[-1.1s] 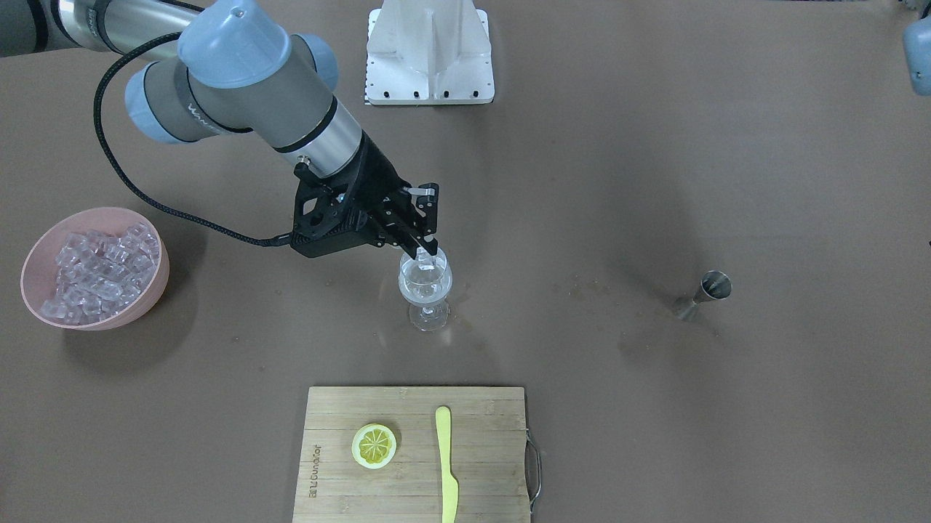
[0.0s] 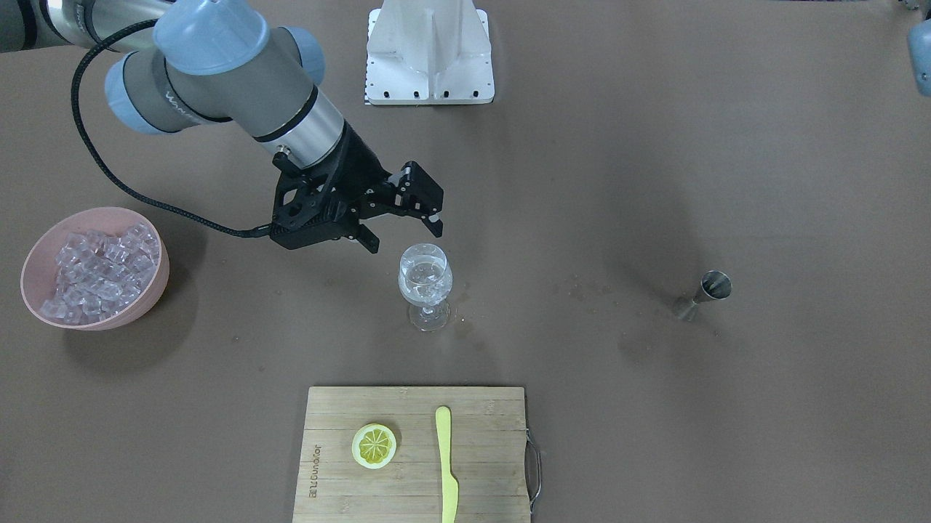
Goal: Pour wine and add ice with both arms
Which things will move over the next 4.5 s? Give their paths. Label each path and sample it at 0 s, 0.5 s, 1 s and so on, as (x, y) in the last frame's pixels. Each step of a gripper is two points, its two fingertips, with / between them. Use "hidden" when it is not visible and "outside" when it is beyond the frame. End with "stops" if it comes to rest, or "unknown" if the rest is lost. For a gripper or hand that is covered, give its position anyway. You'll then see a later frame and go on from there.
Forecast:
robot's right gripper: (439, 237)/(380, 252) (321, 245)/(254, 258) (113, 249)/(32, 265) outside outside outside outside stops

